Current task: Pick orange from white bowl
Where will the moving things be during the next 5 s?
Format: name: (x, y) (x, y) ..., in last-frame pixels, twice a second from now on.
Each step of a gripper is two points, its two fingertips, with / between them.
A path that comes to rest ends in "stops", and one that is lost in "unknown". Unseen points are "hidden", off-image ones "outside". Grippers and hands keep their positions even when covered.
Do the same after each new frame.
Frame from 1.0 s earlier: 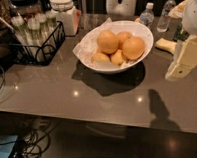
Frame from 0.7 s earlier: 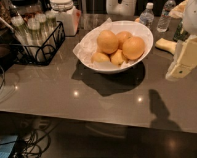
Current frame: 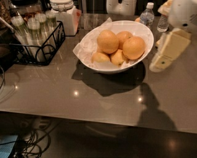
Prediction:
robot gripper: (155, 69)/(159, 10) (136, 58)/(146, 9) (136, 55)/(148, 9) (133, 53)/(146, 13) (130, 52)/(143, 17) (126, 53)/(140, 22) (122, 60)/(137, 30) (122, 62)/(136, 33) (121, 62)/(135, 36) (123, 59)/(132, 42) (122, 56)/(129, 42)

